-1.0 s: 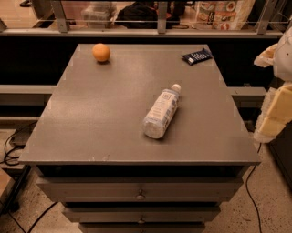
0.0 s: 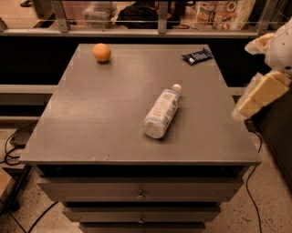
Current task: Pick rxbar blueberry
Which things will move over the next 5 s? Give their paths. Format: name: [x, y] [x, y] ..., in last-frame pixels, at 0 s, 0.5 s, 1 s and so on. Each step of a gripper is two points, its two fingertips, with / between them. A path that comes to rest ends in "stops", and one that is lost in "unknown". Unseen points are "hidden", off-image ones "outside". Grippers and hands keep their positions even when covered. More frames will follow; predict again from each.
robot gripper: [236, 116]/[246, 48] [219, 98]/[239, 41] [210, 87]/[237, 39] [200, 78]/[232, 38] [187, 70]/[222, 37] [177, 61]/[214, 38] [176, 56]/[210, 39] [174, 54]/[206, 41] [172, 59]/[203, 46] [174, 61]/[203, 48] [177, 60]/[203, 49]

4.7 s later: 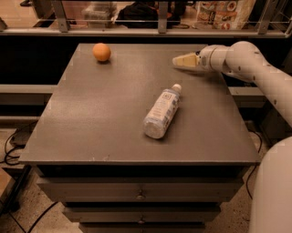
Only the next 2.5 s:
dark blue snack bar: [197, 56] [197, 56] [196, 56] [194, 55] [193, 46] [193, 37]
robot gripper: [174, 61]/[203, 48] [178, 59]/[202, 50] [182, 57]/[198, 50] [185, 53]/[192, 49] [187, 39]/[190, 36] [187, 26]/[190, 23]

